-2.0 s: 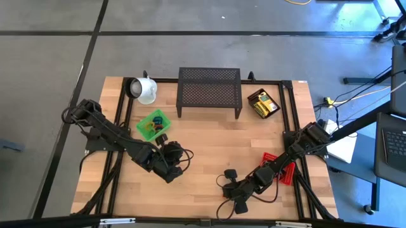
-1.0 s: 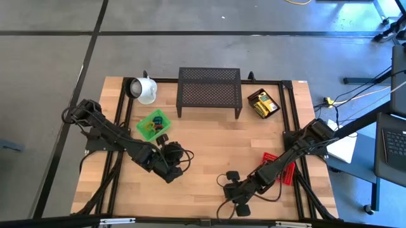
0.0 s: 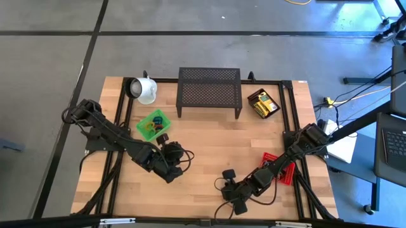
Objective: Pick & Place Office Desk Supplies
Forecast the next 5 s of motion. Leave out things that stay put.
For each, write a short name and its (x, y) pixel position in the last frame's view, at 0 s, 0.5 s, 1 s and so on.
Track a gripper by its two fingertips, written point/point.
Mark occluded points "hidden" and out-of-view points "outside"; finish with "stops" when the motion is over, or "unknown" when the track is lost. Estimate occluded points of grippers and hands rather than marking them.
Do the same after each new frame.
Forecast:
orange rubber band: hidden hidden (216, 181) (212, 166) (210, 158) hidden hidden hidden hidden hidden hidden
robot's left gripper: (180, 150)/(182, 155) (180, 150)/(182, 155) (181, 148)/(183, 153) (182, 141)/(185, 146) (185, 136)/(187, 141) (186, 139)/(189, 144) (184, 155)/(185, 160) stops
robot's right gripper: (225, 198)/(223, 193) (224, 195)/(224, 195) (213, 178)/(213, 178) (207, 155)/(207, 155) (210, 147)/(210, 147) (239, 159)/(239, 159) (266, 165)/(266, 165) (280, 165)/(280, 165) (281, 164)/(282, 162) (279, 166)/(283, 160) (271, 159)/(274, 152)

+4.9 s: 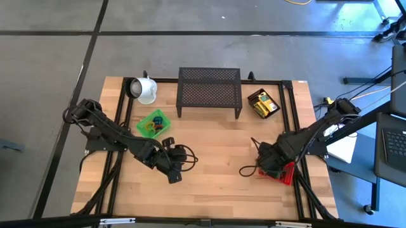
orange rubber band: hidden (275, 168) (274, 170) (273, 172) hidden hidden hidden hidden hidden hidden (244, 151)
red plastic basket: (277, 168) (277, 168) (277, 168) (277, 168) (277, 168) (278, 168) (279, 164) (277, 160) (269, 158) (257, 155) (247, 151)
robot's left gripper: (183, 158)/(184, 163) (183, 158)/(184, 163) (183, 158)/(184, 163) (185, 153)/(185, 159) (187, 155)/(187, 160) (187, 155)/(187, 160) (187, 155)/(187, 160) (187, 155)/(187, 160) (187, 155)/(187, 160) (192, 157)/(193, 162) (195, 155)/(197, 160)
robot's right gripper: (275, 163)/(278, 156) (259, 146)/(262, 139) (256, 159)/(261, 154) (256, 159)/(263, 158) (258, 163)/(265, 162) (259, 164)/(266, 163) (262, 165)/(264, 165) (263, 166)/(264, 166) (255, 171)/(255, 170) (250, 171)/(250, 171) (247, 169)/(247, 168)

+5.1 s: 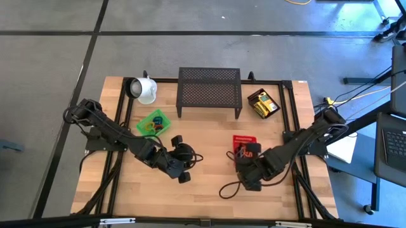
orange rubber band: (244, 151) (236, 127) hidden hidden hidden hidden hidden hidden hidden (233, 84) (233, 84)
red plastic basket: (245, 151) (234, 126) (232, 94) (231, 91) (230, 87) stops
robot's right gripper: (246, 167)/(246, 167) (237, 145)/(237, 144) (232, 112)/(232, 111) (230, 99)/(230, 99) (229, 98)/(229, 98) (231, 98)/(231, 97) (231, 98)/(232, 96) (232, 97)/(233, 89) (252, 97)/(256, 89) (271, 120)/(273, 112) (271, 120)/(269, 113)

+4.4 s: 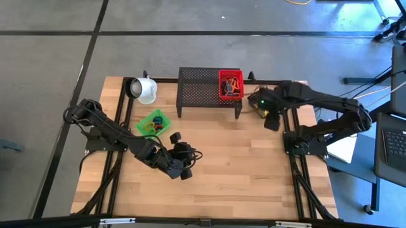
dark basket with yellow packets: (263, 104) (263, 104) (263, 104) (263, 105) (264, 108) (265, 111) (259, 117) (245, 127) (230, 138) (225, 140) (223, 140)
robot's left gripper: (196, 150)/(197, 155) (196, 150)/(197, 155) (196, 149)/(198, 154) (196, 149)/(198, 154) (196, 149)/(198, 154) (196, 149)/(198, 154) (196, 150)/(198, 155) (196, 151)/(198, 156) (195, 155)/(197, 160) (194, 159)/(195, 164) (194, 159)/(195, 164)
robot's right gripper: (268, 116)/(271, 109) (270, 119)/(269, 112) (269, 121)/(267, 114) (269, 121)/(267, 115) (269, 116)/(269, 115) (273, 120)/(273, 120) (261, 129)/(260, 129) (250, 149)/(250, 148) (230, 155)/(230, 155) (223, 157)/(224, 153) (228, 161)/(227, 154)

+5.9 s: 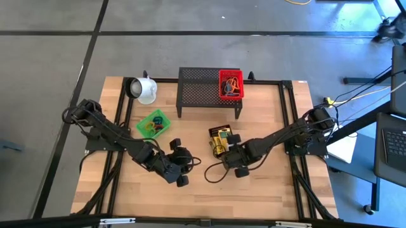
dark basket with yellow packets: (223, 140) (222, 143) (211, 139) (200, 135) (200, 93) (205, 86) (208, 86) stops
robot's left gripper: (194, 159)/(196, 164) (194, 159)/(196, 164) (191, 170)/(191, 176) (185, 178)/(185, 183) (184, 177)/(185, 183) (185, 175)/(185, 181) (185, 175)/(185, 181) (185, 175)/(185, 181) (185, 175)/(185, 181) (185, 175)/(185, 181) (189, 166)/(189, 171)
robot's right gripper: (232, 158)/(231, 153) (229, 159)/(229, 158) (222, 166)/(222, 165) (212, 150)/(212, 149) (207, 110)/(207, 109) (211, 98)/(211, 97) (215, 97)/(215, 97) (214, 100)/(214, 98) (213, 101)/(213, 98) (212, 101)/(213, 94) (219, 110)/(220, 103)

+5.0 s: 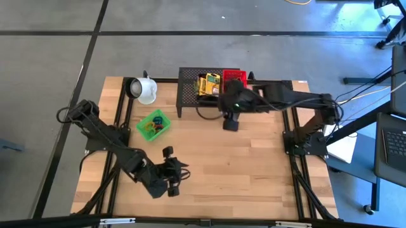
green plastic basket: (154, 125) (154, 125) (154, 125) (154, 125) (154, 125) (155, 126) (161, 129) (174, 132) (177, 133) (179, 134) (181, 135)
robot's left gripper: (188, 167)/(189, 172) (167, 142)/(170, 147) (161, 132)/(163, 136) (157, 128)/(160, 132) (158, 133)/(161, 136) (158, 137)/(158, 137) (161, 142)/(161, 142) (179, 138)/(179, 138) (185, 142)/(186, 143) (186, 140)/(189, 141) (182, 156)/(179, 161)
robot's right gripper: (219, 108)/(220, 100) (231, 133)/(232, 125) (250, 143)/(250, 136) (253, 147)/(254, 140) stops

